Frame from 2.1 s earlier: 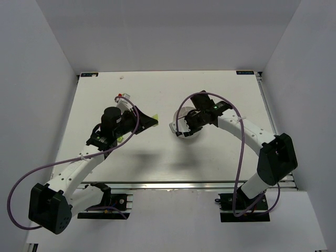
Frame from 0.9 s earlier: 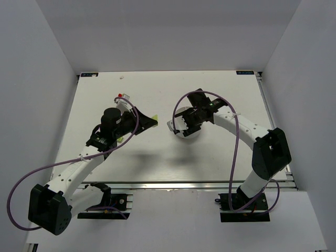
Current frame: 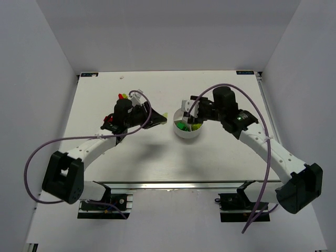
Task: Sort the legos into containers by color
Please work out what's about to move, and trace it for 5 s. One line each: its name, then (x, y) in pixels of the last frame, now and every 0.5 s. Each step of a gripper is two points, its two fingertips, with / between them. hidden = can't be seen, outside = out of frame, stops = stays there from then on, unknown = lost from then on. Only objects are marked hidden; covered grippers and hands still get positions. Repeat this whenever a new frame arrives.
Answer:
pale yellow-green lego piece: (164, 118) (175, 107) (180, 108) (181, 111) (182, 112) (180, 117) stops
robot's left gripper: (163, 121)/(166, 119) (174, 109)/(178, 108) (178, 110)/(181, 109) (178, 114)/(182, 113) (178, 113)/(183, 111) (178, 106)/(183, 104) (139, 122)/(146, 117) (115, 138)/(123, 126) (114, 139)/(121, 128) (115, 141)/(121, 132) (116, 138)/(119, 133)
robot's right gripper: (187, 114)/(188, 102) (198, 109)/(198, 109) (199, 111)/(199, 111) (200, 112)/(200, 112) (200, 112)/(200, 112) (200, 112)/(200, 112) (192, 128)/(197, 116) (190, 124)/(193, 118) (191, 123)/(194, 117) stops

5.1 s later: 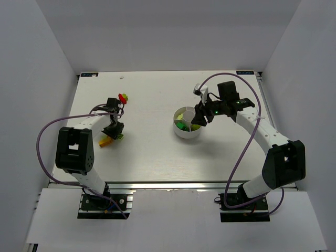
light green studded lego brick: (119, 136) (131, 130) (161, 117) (182, 107) (183, 109) (182, 111) (180, 115) stops
robot's left gripper: (116, 138)/(119, 133) (120, 133)/(123, 129) (148, 123)/(153, 120) (172, 108)/(176, 106) (181, 108)/(185, 106) (180, 110)/(183, 108) (177, 113)/(182, 112) (175, 110)/(181, 108) (126, 105)/(135, 99) (119, 108)/(129, 102) (118, 103)/(129, 96)
robot's right gripper: (191, 122)/(195, 116) (192, 122)/(195, 116) (193, 121)/(196, 114) (199, 116)/(204, 110) (200, 118)/(205, 112) (200, 118)/(205, 112) (200, 118)/(205, 112) (200, 118)/(204, 112) (197, 123)/(203, 111) (195, 122)/(201, 108) (194, 122)/(200, 109)

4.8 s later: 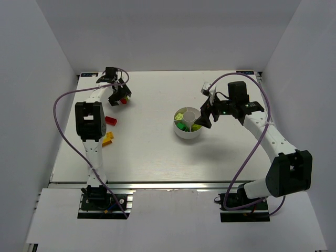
red curved lego piece: (123, 100) (122, 100) (123, 108) (131, 108) (134, 110) (134, 111) hidden hidden hidden (139, 107) (164, 100)
small lime lego brick: (126, 98) (125, 98) (126, 106) (134, 105) (135, 105) (135, 106) hidden hidden hidden (142, 102) (167, 95)
robot's left gripper: (118, 104)/(129, 97) (118, 102)/(126, 97) (122, 107)/(127, 102) (134, 106)/(137, 100) (135, 109)/(136, 102) (136, 109)/(135, 102) (136, 111)/(135, 104) (136, 111)/(135, 103) (135, 110)/(134, 103) (135, 111)/(134, 99) (135, 106)/(135, 101)
robot's right gripper: (194, 122)/(200, 109) (194, 124)/(200, 112) (193, 125)/(198, 114) (169, 123)/(176, 118) (150, 119)/(158, 112) (136, 115)/(145, 107) (128, 112)/(139, 106) (129, 111)/(137, 107) (129, 110)/(135, 107) (137, 109)/(142, 106) (171, 102)/(173, 100)

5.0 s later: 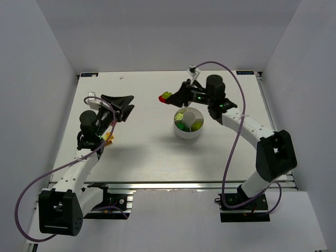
red curved lego piece: (164, 100) (170, 107) (171, 110) (170, 112) (172, 113) (174, 116) (174, 118) (174, 120) (173, 124) (167, 121) (162, 117)
small lime lego brick: (167, 95) (173, 103) (173, 105) (171, 107) (172, 107) hidden (174, 114) hidden (189, 104) hidden hidden
robot's left gripper: (133, 105)/(133, 97) (151, 113)/(151, 110) (162, 111)/(162, 109) (166, 111)/(166, 109) (168, 111)/(168, 110) (169, 115)/(169, 115) (169, 117)/(170, 116) (169, 117)/(170, 117) (168, 123)/(169, 122) (159, 117)/(162, 116) (155, 115)/(159, 114)
robot's right gripper: (165, 100)/(167, 99) (173, 106)/(173, 107) (172, 109)/(173, 110) (170, 110)/(171, 111) (170, 110)/(171, 111) (170, 111)/(173, 112) (171, 111)/(174, 111) (172, 112)/(174, 112) (187, 101)/(189, 100) (203, 114)/(207, 110) (202, 120)/(206, 116)

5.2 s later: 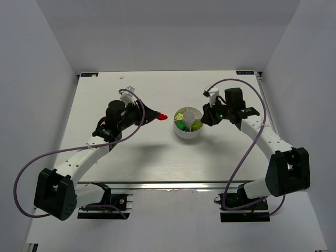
red curved lego piece: (161, 117) (161, 116) (161, 115) (163, 114) (169, 115) (170, 113) (174, 109) (187, 107) hidden hidden hidden
robot's left gripper: (155, 115)/(159, 113) (154, 114)/(159, 113) (154, 114)/(159, 113) (157, 113)/(161, 112) (163, 114)/(166, 113) (165, 113)/(167, 111) (170, 104)/(174, 103) (185, 102)/(190, 103) (189, 105)/(194, 106) (188, 105)/(195, 107) (184, 98)/(184, 98)
robot's right gripper: (201, 120)/(205, 117) (198, 121)/(202, 118) (196, 123)/(201, 117) (197, 123)/(206, 112) (189, 133)/(191, 117) (175, 128)/(180, 113) (199, 105)/(199, 105) (208, 104)/(208, 104) (208, 107)/(208, 107) (208, 108)/(208, 108) (201, 119)/(211, 106)

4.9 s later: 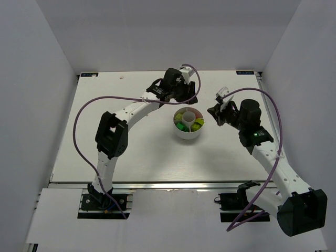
red rectangular lego brick: hidden hidden (110, 121) (110, 121) (110, 121) (113, 119) (157, 102) (185, 95) (192, 101) (195, 104) (195, 106)
robot's left gripper: (190, 99)/(197, 101) (143, 103)/(147, 101) (107, 122)/(117, 109) (103, 129)/(110, 118) (104, 126)/(109, 117) (109, 121)/(111, 116) (170, 91)/(174, 90) (187, 93)/(191, 93) (193, 98)/(197, 99) (195, 101)/(199, 101) (194, 102)/(198, 103)
robot's right gripper: (208, 109)/(208, 109) (199, 124)/(201, 119) (197, 125)/(199, 122) (197, 125)/(199, 122) (197, 125)/(199, 122) (197, 125)/(199, 122) (205, 116)/(205, 116) (209, 114)/(209, 114) stops

